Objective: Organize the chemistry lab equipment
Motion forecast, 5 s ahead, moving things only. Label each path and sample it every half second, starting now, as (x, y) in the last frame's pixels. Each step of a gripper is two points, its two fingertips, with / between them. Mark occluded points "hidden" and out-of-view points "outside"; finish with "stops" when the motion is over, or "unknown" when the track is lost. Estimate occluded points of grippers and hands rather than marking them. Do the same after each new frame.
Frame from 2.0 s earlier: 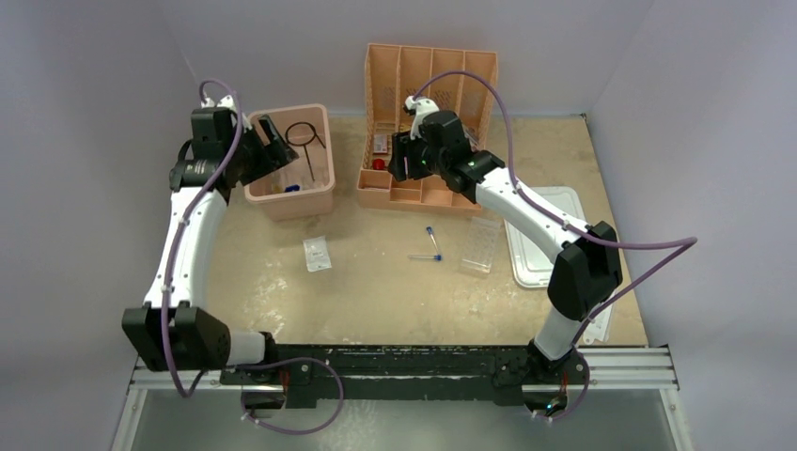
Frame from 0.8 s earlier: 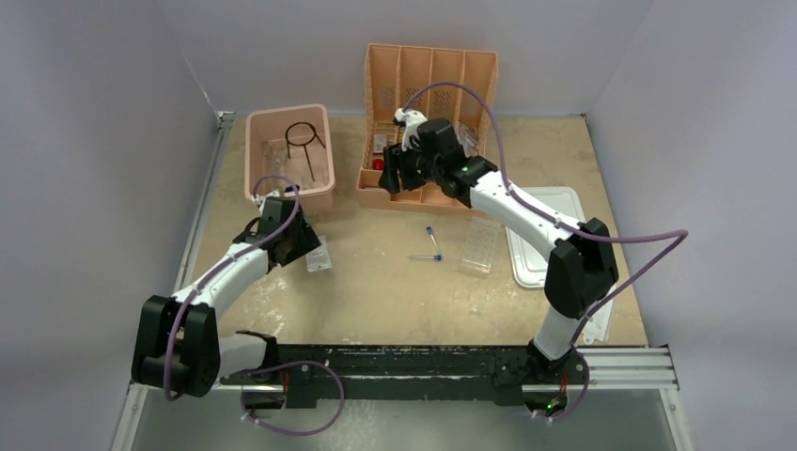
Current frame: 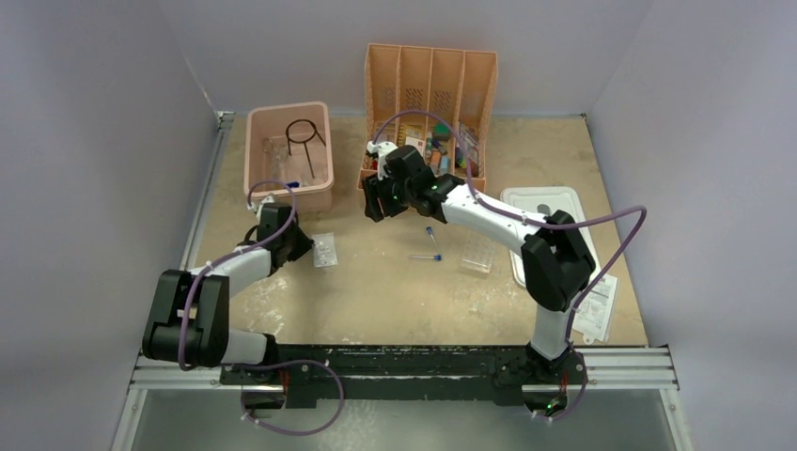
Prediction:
small labelled plastic bag: (324, 249) (330, 254) (330, 254) (330, 254) (330, 254) (329, 253) (326, 254) (319, 222) (304, 158) (282, 157) (278, 170)
robot's left gripper: (310, 246)/(312, 244) (318, 258)/(319, 257) (308, 257)/(313, 251) (304, 260)/(313, 249) (316, 258)/(325, 246) (323, 252)/(328, 245) (323, 257)/(324, 256) (314, 224)/(316, 223) (299, 154)/(301, 153) (275, 154)/(276, 154) (274, 167)/(275, 166)
robot's right gripper: (367, 213)/(383, 204) (373, 222)/(388, 214) (347, 243)/(360, 232) (342, 254)/(355, 243) (338, 253)/(342, 248) (334, 258)/(335, 257) (338, 253)/(340, 251) (356, 200)/(369, 191) (370, 193)/(385, 185) (389, 181)/(405, 174) (396, 182)/(412, 175)

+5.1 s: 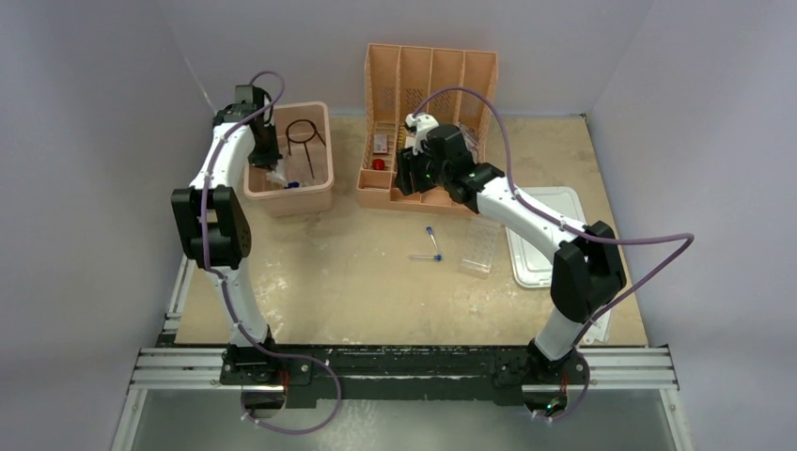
blue-capped test tube: (433, 239) (433, 239) (433, 239) (433, 239) (433, 239) (433, 239) (432, 229) (432, 194) (438, 160) (438, 148) (437, 156)
robot's left gripper: (272, 167)/(274, 167) (269, 161)/(281, 160) (252, 125)/(281, 120) (276, 117)/(304, 112) (311, 125)/(336, 121) (313, 130)/(338, 126) (325, 138)/(349, 135) (352, 137)/(375, 135) (419, 161)/(438, 161) (430, 162)/(442, 162) (440, 168)/(443, 169)
robot's right gripper: (396, 182)/(412, 175) (396, 182)/(413, 176) (417, 186)/(436, 182) (430, 220)/(448, 215) (426, 238)/(439, 233) (425, 235)/(431, 234) (428, 227)/(430, 226) (425, 171)/(428, 170) (437, 139)/(440, 139) (440, 135)/(442, 136) (436, 142)/(445, 146)

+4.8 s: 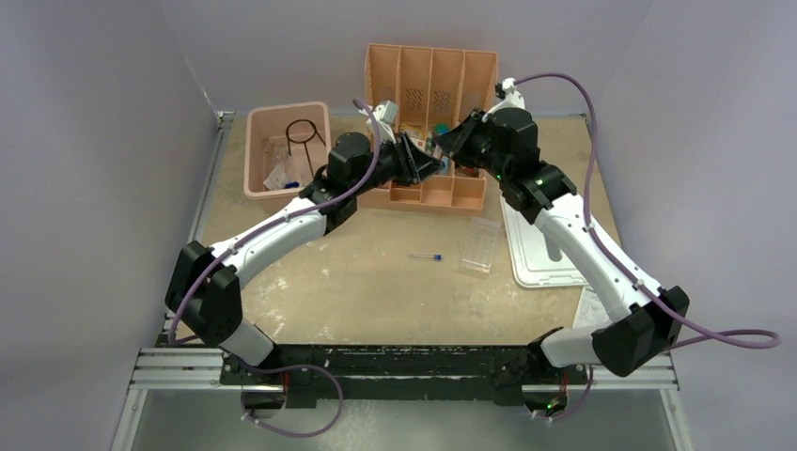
blue-capped test tube: (438, 150) (434, 163) (431, 174) (428, 179) (425, 183) (425, 183) (425, 183) hidden hidden hidden hidden
robot's left gripper: (439, 163)/(443, 163) (439, 179)/(442, 180) (423, 187)/(425, 189) (422, 193)/(424, 195) (419, 194)/(422, 196) (418, 196)/(420, 198) (417, 197)/(419, 200) (398, 183)/(416, 195) (380, 194)/(402, 197) (374, 179)/(397, 180) (376, 179)/(398, 180)
robot's right gripper: (440, 138)/(442, 139) (431, 150)/(449, 156) (435, 160)/(450, 170) (428, 167)/(433, 173) (427, 174)/(430, 178) (426, 173)/(431, 178) (427, 176)/(429, 179) (455, 181)/(458, 183) (477, 193)/(481, 193) (482, 199)/(485, 200) (479, 207)/(482, 208)

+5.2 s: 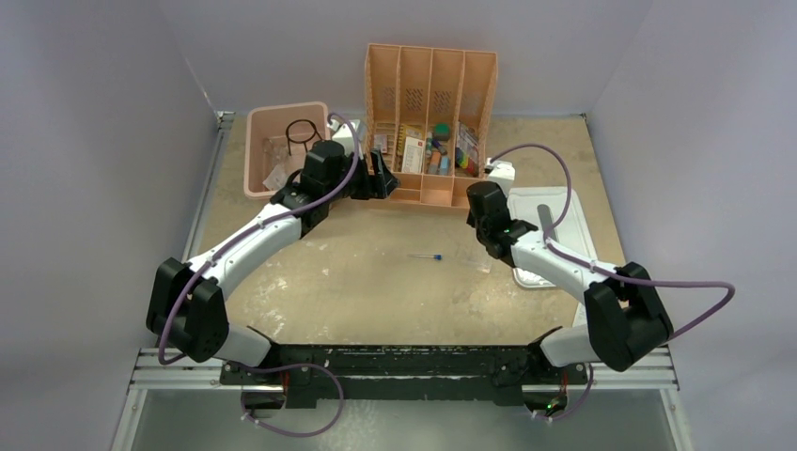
robot's left gripper: (376, 181)/(398, 181) (375, 183)/(398, 183) (375, 183)/(397, 183) (375, 183)/(398, 183) (375, 183)/(398, 183) (375, 183)/(397, 183) (375, 183)/(397, 183) (372, 182)/(396, 183) (388, 195)/(411, 202) (405, 233)/(419, 248) (412, 248)/(419, 260)
robot's right gripper: (478, 207)/(481, 207) (476, 210)/(479, 210) (481, 208)/(484, 209) (479, 208)/(482, 209) (482, 209)/(486, 210) (481, 215)/(484, 215) (478, 212)/(481, 212) (473, 213)/(496, 217) (472, 197)/(496, 202) (492, 203)/(511, 213) (492, 212)/(510, 224)

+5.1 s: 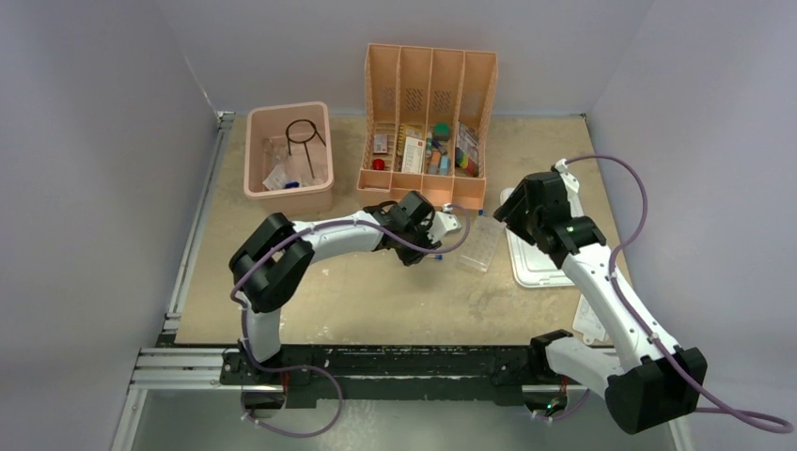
blue-capped test tube: (426, 257) (427, 258) (427, 260) (426, 253) (427, 246) (432, 237) (433, 236) (434, 235) (457, 230) (482, 223) hidden
robot's left gripper: (415, 253)/(419, 261) (413, 250)/(416, 258) (420, 252)/(425, 262) (422, 257)/(424, 260) (418, 257)/(420, 260) (426, 246)/(428, 249) (427, 246)/(429, 249) (426, 243)/(428, 247) (415, 222)/(431, 245) (398, 212)/(419, 229) (398, 213)/(419, 228)
robot's right gripper: (498, 212)/(515, 224) (503, 213)/(520, 227) (505, 215)/(522, 228) (504, 217)/(521, 230) (460, 236)/(479, 248) (442, 226)/(456, 238) (439, 232)/(446, 239) (438, 230)/(440, 232) (457, 223)/(459, 225) (500, 208)/(504, 208) (490, 205)/(493, 205)

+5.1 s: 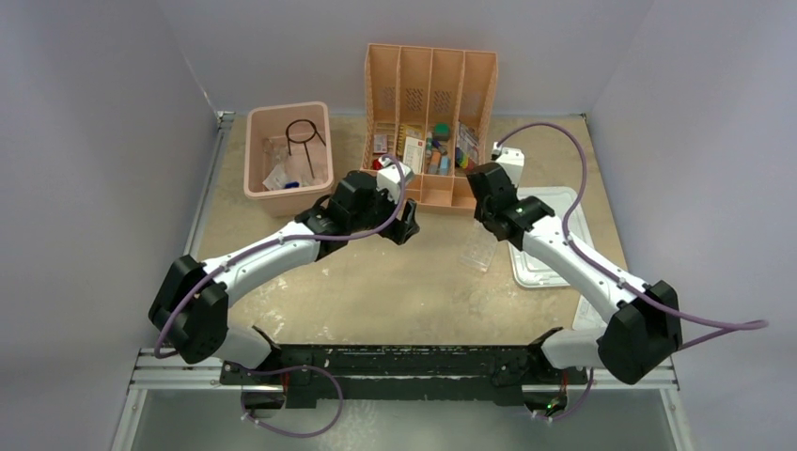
robot's left gripper: (397, 213)/(418, 228) (380, 203)/(405, 213) (377, 202)/(403, 210) (376, 203)/(402, 211) (376, 203)/(402, 211) (375, 204)/(401, 211) (372, 202)/(399, 209) (361, 192)/(394, 200) (354, 166)/(389, 170) (359, 170)/(393, 174) (364, 173)/(397, 177)
robot's right gripper: (489, 206)/(492, 206) (481, 210)/(484, 211) (481, 211)/(484, 212) (479, 217)/(482, 218) (477, 224)/(487, 227) (475, 223)/(489, 227) (470, 208)/(490, 213) (515, 187)/(535, 196) (510, 247)/(524, 252) (509, 249)/(520, 252) (515, 236)/(518, 237)

